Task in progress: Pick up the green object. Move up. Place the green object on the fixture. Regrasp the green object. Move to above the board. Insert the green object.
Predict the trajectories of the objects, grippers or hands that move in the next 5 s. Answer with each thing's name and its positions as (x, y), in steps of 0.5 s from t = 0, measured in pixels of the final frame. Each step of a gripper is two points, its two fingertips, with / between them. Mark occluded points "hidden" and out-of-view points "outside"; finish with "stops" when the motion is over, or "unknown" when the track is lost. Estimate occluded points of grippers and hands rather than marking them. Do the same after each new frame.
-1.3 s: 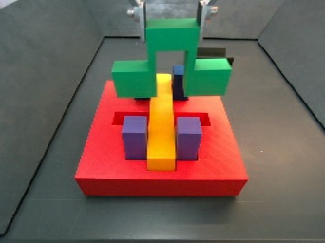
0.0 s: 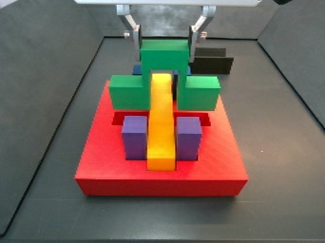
green arch-shaped block: (165, 78) (161, 84) (160, 88) (160, 90) (159, 93) (160, 95) (160, 95) (159, 96) (162, 95) (164, 96) (163, 98)
gripper: (177, 57)/(150, 57) (174, 61)/(147, 60) (172, 70)/(146, 69) (172, 71)/(146, 70) (172, 74)/(146, 73) (172, 77)/(147, 76) (172, 76)/(147, 76) (171, 79)/(146, 78) (175, 77)/(150, 77) (177, 77)/(151, 77) (176, 80)/(150, 80)

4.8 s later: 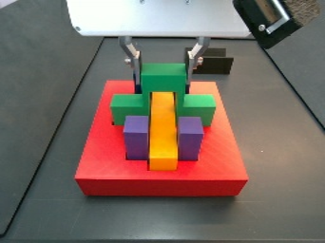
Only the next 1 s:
green arch-shaped block: (163, 97) (162, 99) (162, 116)
gripper: (176, 79)/(150, 79) (175, 82)/(149, 82) (174, 101)/(151, 101)

